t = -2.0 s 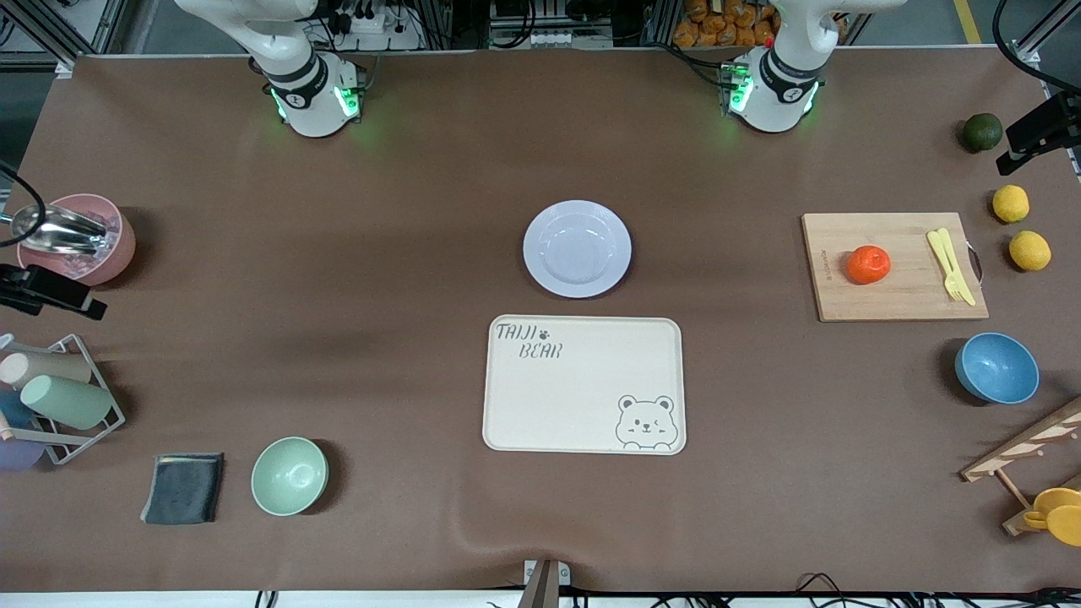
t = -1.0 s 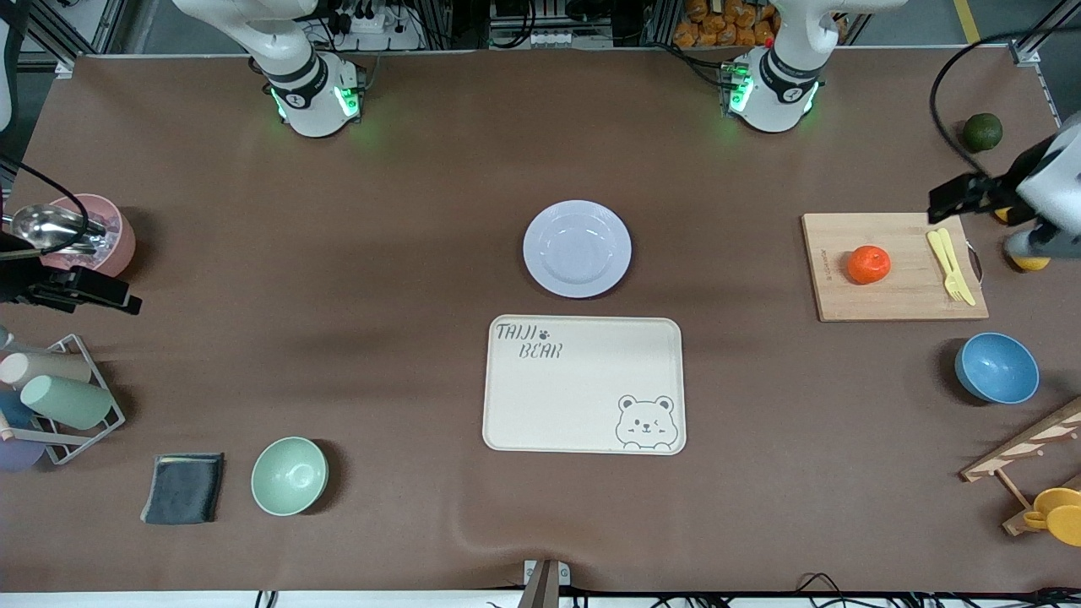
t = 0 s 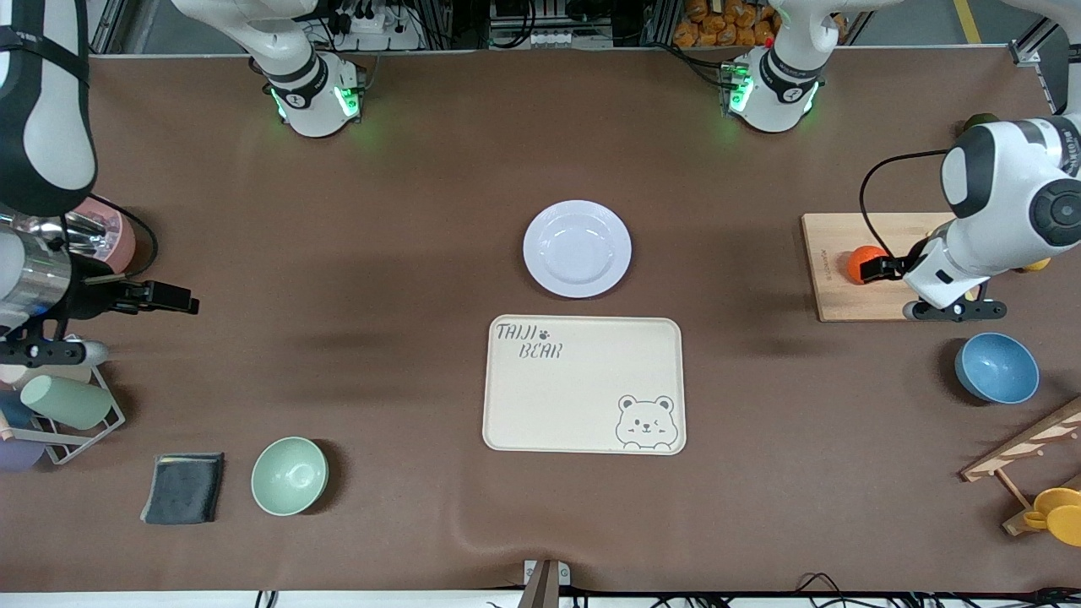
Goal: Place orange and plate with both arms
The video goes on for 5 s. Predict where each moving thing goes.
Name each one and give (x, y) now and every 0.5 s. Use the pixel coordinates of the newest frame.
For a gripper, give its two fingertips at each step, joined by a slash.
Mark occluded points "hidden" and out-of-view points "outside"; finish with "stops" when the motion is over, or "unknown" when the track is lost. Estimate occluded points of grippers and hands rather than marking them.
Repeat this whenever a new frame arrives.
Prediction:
orange: (868, 265) (868, 265) (868, 265) (865, 267) (865, 269) (867, 285) (811, 287) hidden (583, 262) (579, 258) (574, 253)
robot's left gripper: (869, 278)/(921, 277) (855, 274)/(903, 273) (858, 272)/(905, 271) (848, 266)/(893, 266) (852, 269)/(886, 269) (851, 285)/(890, 287) (773, 287)/(812, 287) (633, 274)/(670, 270) (563, 254)/(597, 251) stops
robot's right gripper: (139, 307)/(194, 307) (172, 302)/(220, 303) (188, 301)/(230, 302) (203, 295)/(242, 297) (238, 283)/(271, 288) (271, 286)/(297, 295) (301, 283)/(324, 293) (324, 282)/(347, 291) (349, 275)/(371, 285) (389, 272)/(409, 279) (417, 268)/(436, 269)

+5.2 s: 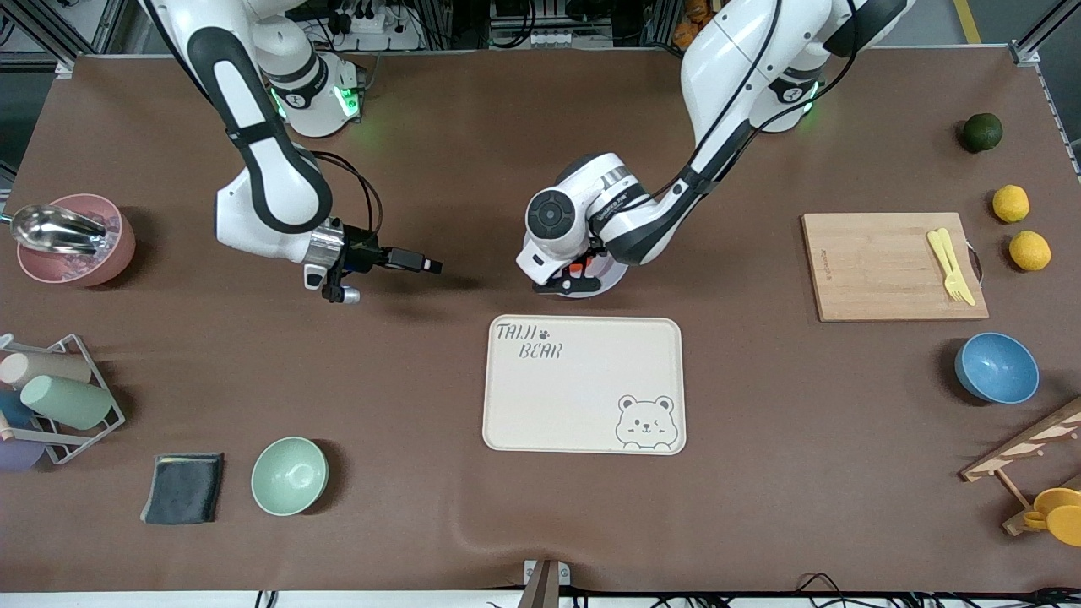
orange: (573, 252) (573, 252) (573, 252) (573, 252) (573, 252) (573, 252) (573, 252) (584, 255) (603, 261) (614, 269) (617, 279)
pale lavender plate: (578, 248) (578, 248) (578, 248) (578, 248) (578, 248) (578, 248) (578, 248) (583, 249) (591, 250) (599, 254) (608, 261)
robot's left gripper: (558, 255)/(590, 253) (547, 255)/(589, 252) (574, 288)/(622, 280) (679, 324)/(734, 308) (793, 293)/(855, 276) (881, 242)/(952, 238) (881, 210)/(955, 213) (879, 184)/(953, 194) (886, 182)/(961, 192) (865, 187)/(939, 194) (858, 188)/(931, 194)
robot's right gripper: (421, 267)/(441, 268) (424, 266)/(443, 268) (431, 266)/(450, 268) (467, 259)/(486, 259) (502, 255)/(519, 256) (511, 257)/(525, 257) (523, 254)/(536, 253) (532, 251)/(538, 250) (540, 250)/(541, 250) (552, 250)/(553, 250) (560, 252)/(561, 251)

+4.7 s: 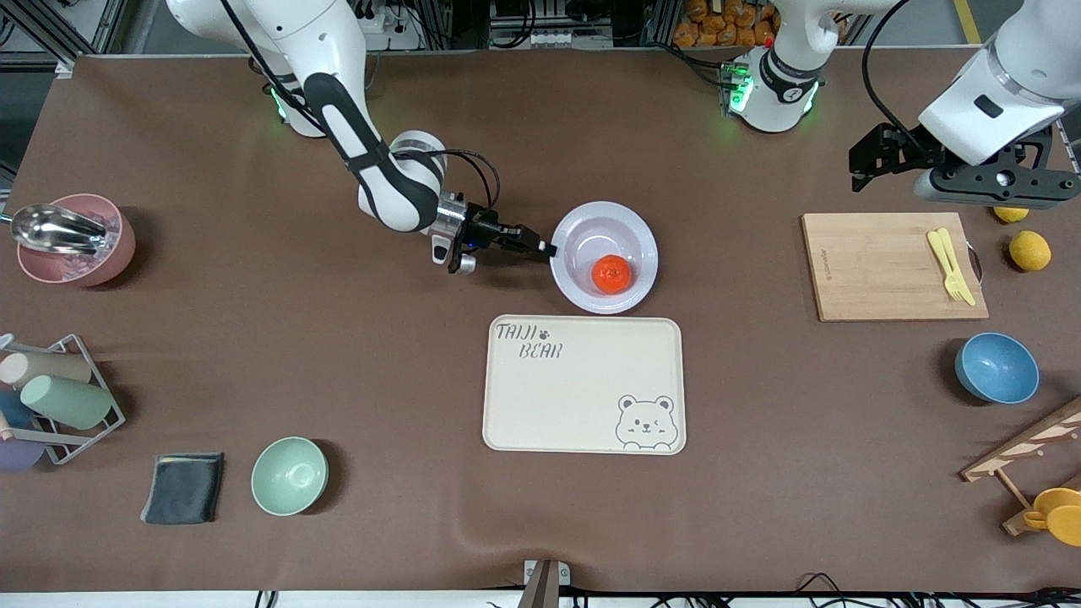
orange: (611, 274) (621, 283) (591, 341) (572, 388) (569, 395) stops
pale lavender plate: (603, 257) (611, 265) (581, 324) (565, 371) (564, 379) stops
robot's left gripper: (857, 186)/(931, 192) (856, 189)/(929, 195) (821, 188)/(893, 195) (814, 190)/(885, 198) (811, 192)/(882, 200) (808, 195)/(879, 202) (810, 197)/(881, 202) (836, 200)/(908, 203) (879, 193)/(952, 197) stops
robot's right gripper: (556, 252)/(556, 251) (561, 258)/(561, 258) (528, 308)/(528, 308) (515, 355)/(515, 355) (511, 365)/(516, 367) (494, 361)/(507, 367) (457, 368)/(476, 380) (349, 364)/(374, 372) (181, 347)/(227, 344) (41, 279)/(106, 278) (35, 260)/(106, 256)

